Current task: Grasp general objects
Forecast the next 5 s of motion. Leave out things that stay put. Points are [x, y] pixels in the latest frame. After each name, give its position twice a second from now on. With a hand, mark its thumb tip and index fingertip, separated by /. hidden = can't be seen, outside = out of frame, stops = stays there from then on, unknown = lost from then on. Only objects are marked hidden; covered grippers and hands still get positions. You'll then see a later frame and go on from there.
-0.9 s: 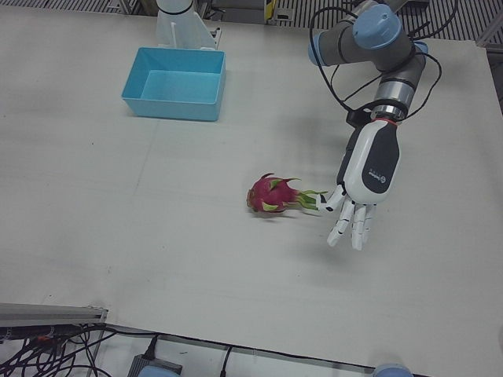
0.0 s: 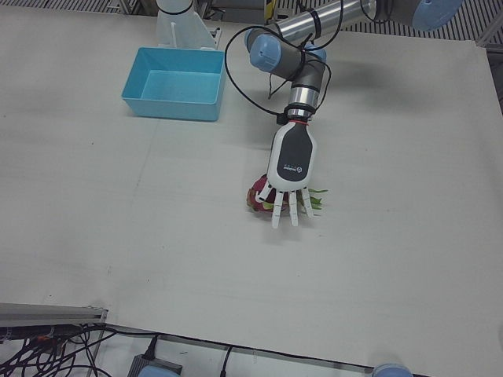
pink dragon fruit: [279, 195] [276, 195] [277, 194] [278, 193] [280, 191] [283, 190] [286, 189] [272, 179] [244, 160] [203, 132] [172, 98]
white five-fingered robot hand: [280, 179]/[258, 200] [267, 182]/[247, 205] [270, 184]/[249, 208] [272, 186]/[251, 210] [273, 186]/[253, 210] [275, 186]/[257, 209] [279, 185]/[263, 208] [265, 176]/[246, 198] [238, 158]/[214, 175] [198, 131]/[169, 138] [168, 99]/[136, 99]

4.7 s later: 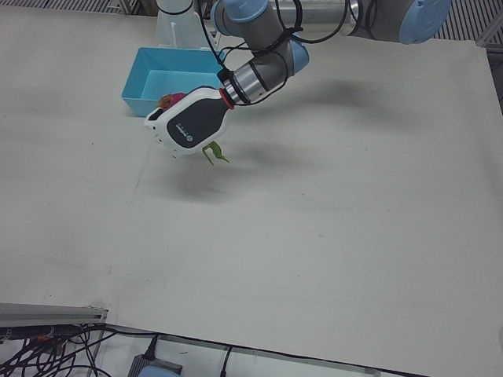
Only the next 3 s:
pink dragon fruit: [186, 120] [162, 83] [138, 46] [142, 40] [166, 58] [187, 78] [187, 78]
white five-fingered robot hand: [182, 120]/[150, 123] [158, 83]/[125, 82] [134, 47]/[101, 40] [139, 41]/[106, 36] [151, 60]/[118, 58] [168, 106]/[133, 106] [217, 192]/[184, 198]

